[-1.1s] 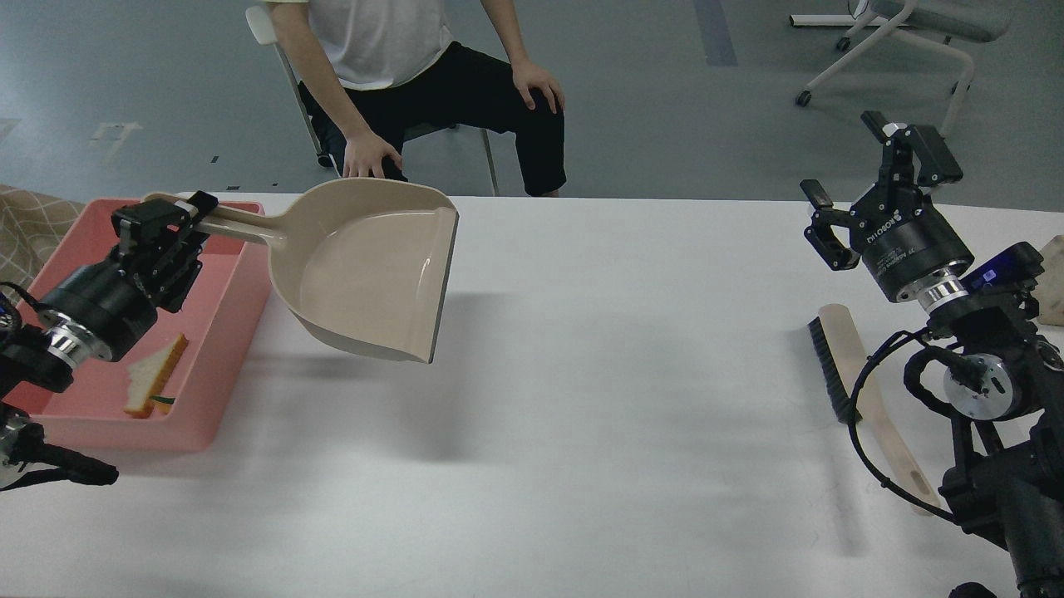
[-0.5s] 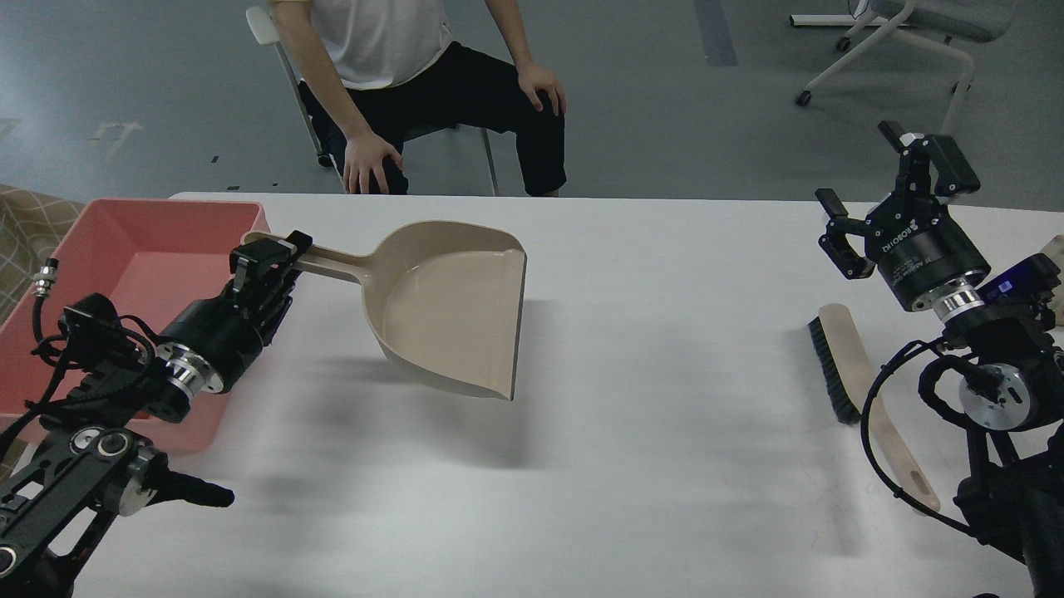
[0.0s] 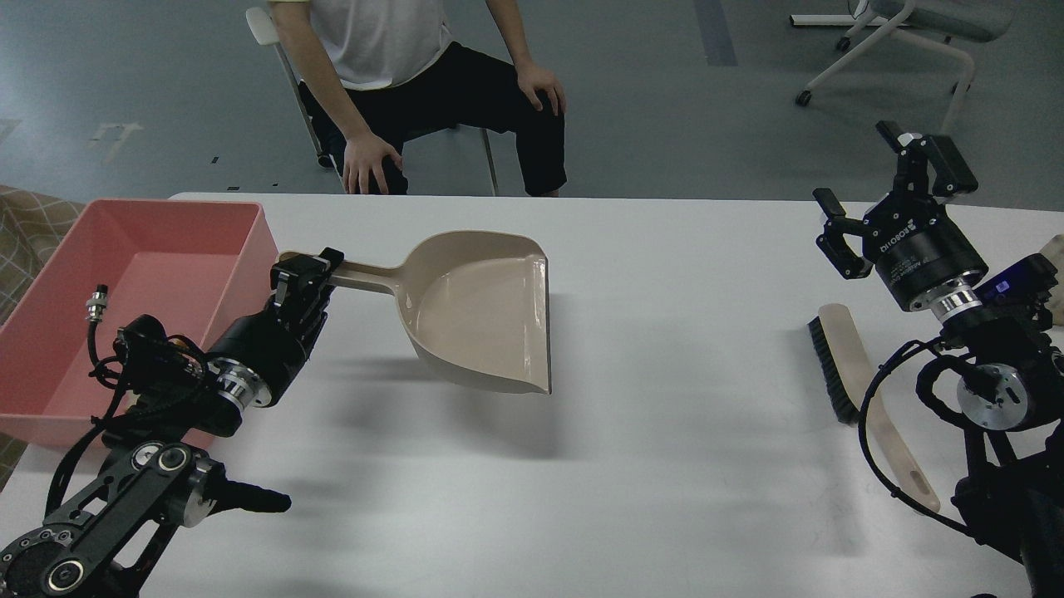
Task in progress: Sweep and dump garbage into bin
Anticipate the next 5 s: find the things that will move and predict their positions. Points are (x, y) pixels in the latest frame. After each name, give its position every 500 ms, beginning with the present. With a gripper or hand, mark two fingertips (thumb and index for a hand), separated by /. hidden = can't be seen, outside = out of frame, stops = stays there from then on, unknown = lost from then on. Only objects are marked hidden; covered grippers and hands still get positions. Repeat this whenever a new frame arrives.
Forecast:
beige dustpan: (457, 307) (485, 312) (494, 328) (503, 334) (498, 346) stops
left robot hand: (332, 254)/(298, 261) (361, 274)/(329, 281) (376, 284)/(346, 291) (388, 288)/(360, 296) (391, 289)/(362, 298) (386, 281)/(359, 293) (362, 282)/(339, 293) (318, 236)/(295, 248) (272, 185)/(249, 197) (216, 95)/(204, 29) (278, 121)/(251, 48)
right robot hand: (820, 193)/(881, 125) (820, 191)/(883, 123) (818, 191)/(881, 125) (820, 195)/(883, 127) (821, 200)/(884, 133) (819, 203)/(882, 137) (818, 204)/(880, 138) (819, 205)/(881, 139) (820, 206)/(883, 139) (844, 138)/(917, 68) (838, 47)/(911, 2)
robot's left gripper: (327, 252)/(327, 265) (352, 270)/(353, 283) (367, 280)/(366, 293) (383, 287)/(382, 299) (382, 282)/(379, 310) (378, 274)/(373, 311) (355, 278)/(346, 318) (316, 269)/(304, 309) (263, 182)/(246, 223) (190, 20)/(200, 80) (240, 45)/(267, 113)
robot's right gripper: (886, 126)/(824, 186) (886, 125)/(825, 185) (886, 126)/(824, 186) (886, 128)/(824, 189) (887, 134)/(826, 194) (886, 137)/(825, 197) (884, 139)/(822, 199) (884, 143)/(822, 202) (884, 142)/(823, 201) (920, 69)/(851, 134) outside/(844, 39)

